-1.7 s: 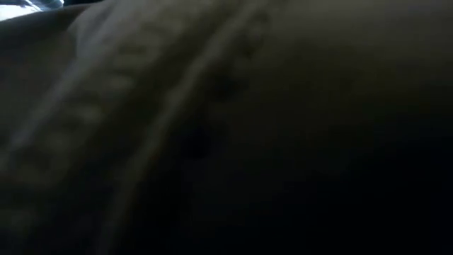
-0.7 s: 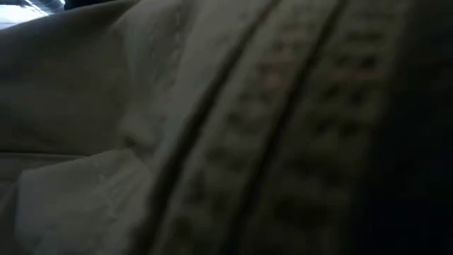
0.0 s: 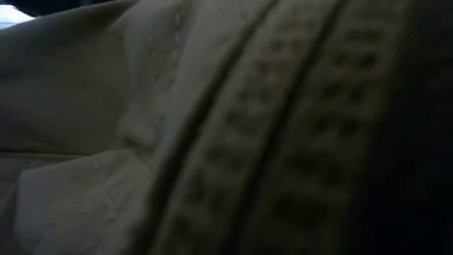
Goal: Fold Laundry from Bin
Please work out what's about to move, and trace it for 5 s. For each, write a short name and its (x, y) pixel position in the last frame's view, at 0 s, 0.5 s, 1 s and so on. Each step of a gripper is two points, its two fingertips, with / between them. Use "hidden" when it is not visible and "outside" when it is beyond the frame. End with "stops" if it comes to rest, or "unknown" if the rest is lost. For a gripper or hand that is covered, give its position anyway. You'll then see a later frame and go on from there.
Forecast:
khaki pants: (225, 130) (227, 134) (230, 139) (230, 138) (230, 135) (229, 132) (229, 130) stops

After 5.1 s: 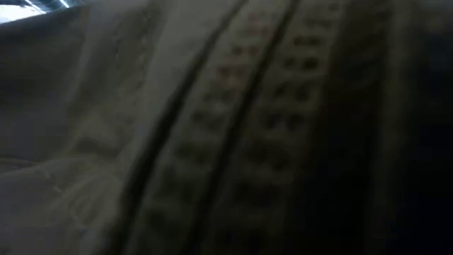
khaki pants: (226, 129) (225, 129) (224, 128) (224, 128) (224, 127) (226, 126) (246, 99) (263, 84) (277, 92) (297, 115) (297, 122)
left gripper: outside outside outside outside outside outside outside (96, 46)/(100, 45) (125, 63)/(129, 61) (145, 91)/(149, 89) (153, 115)/(157, 113)

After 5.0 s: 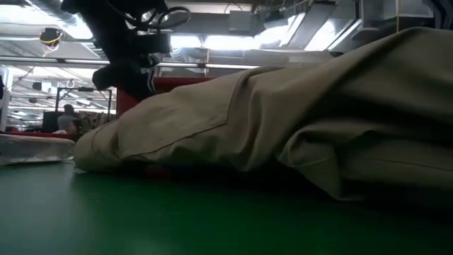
khaki pants: (297, 122) (299, 123) (299, 125) (299, 125) (299, 125) (299, 125) (300, 126) (301, 127) (302, 128) (304, 131) (305, 132)
left gripper: (153, 115)/(157, 113) (156, 117)/(161, 115) (156, 117)/(162, 114) (171, 99)/(176, 96) (185, 82)/(190, 79) (200, 64)/(205, 61) (196, 75)/(201, 72) (193, 85)/(197, 82) (190, 95)/(194, 93) (180, 112)/(185, 109) (178, 108)/(183, 105)
right gripper: (421, 53)/(428, 55) (414, 57)/(421, 58) (398, 58)/(418, 60) (366, 47)/(382, 47) (334, 37)/(347, 33) (302, 26)/(311, 20) (315, 39)/(327, 36) (327, 51)/(344, 53) (340, 64)/(360, 69) (366, 87)/(391, 91) (382, 87)/(408, 91)

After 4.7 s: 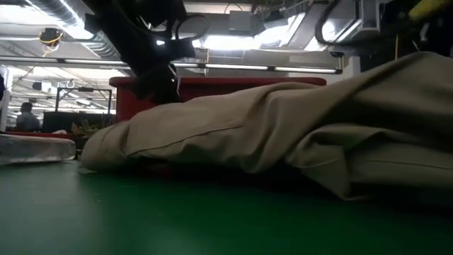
khaki pants: (305, 132) (305, 132) (305, 132) (305, 132) (305, 133) (304, 134) (303, 134) (302, 135) (303, 138) (302, 143) (299, 143)
left gripper: (176, 118)/(181, 115) (179, 101)/(183, 98) (181, 83)/(186, 81) (171, 74)/(176, 71) (136, 114)/(147, 108) (119, 161)/(134, 148) (112, 162)/(127, 149) (112, 163)/(127, 149) (110, 164)/(125, 150) (99, 156)/(118, 144) (79, 132)/(104, 129)
right gripper: (377, 96)/(403, 99) (386, 81)/(411, 85) (395, 67)/(419, 71) (394, 21)/(425, 34) outside outside outside outside outside outside outside

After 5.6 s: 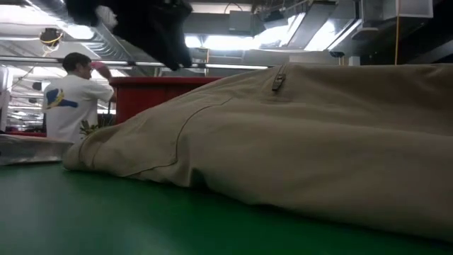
khaki pants: (299, 143) (298, 148) (297, 154) (297, 147) (297, 147) (297, 147) (297, 147) (297, 147) (295, 153) (254, 163) (182, 167)
left gripper: (174, 70)/(188, 67) (194, 80)/(204, 77) (202, 91)/(207, 88) (193, 96)/(197, 93) (175, 75)/(179, 73) (163, 62)/(168, 60) (144, 52)/(149, 49) (114, 82)/(120, 78) (90, 144)/(97, 141) (78, 161)/(84, 159) (70, 159)/(76, 157)
right gripper: outside (347, 56)/(380, 62) (327, 112)/(352, 123) (324, 81)/(349, 91) outside outside outside outside outside outside outside

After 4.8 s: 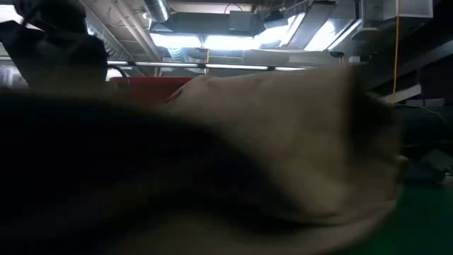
khaki pants: (195, 166) (169, 168) (171, 166) (171, 166) (167, 169) (154, 177) (154, 176) (154, 177) (152, 177) (148, 178) (146, 178)
left gripper: (69, 159)/(76, 157) (74, 156)/(81, 153) (94, 138)/(102, 135) (116, 118)/(123, 115) (121, 118)/(126, 115) (122, 118)/(127, 115) stops
right gripper: outside outside outside outside (188, 32)/(249, 66) (243, 127)/(298, 156) (243, 113)/(298, 142) (287, 115)/(351, 135) (315, 160)/(371, 184) (319, 185)/(367, 199) (321, 188)/(352, 198)

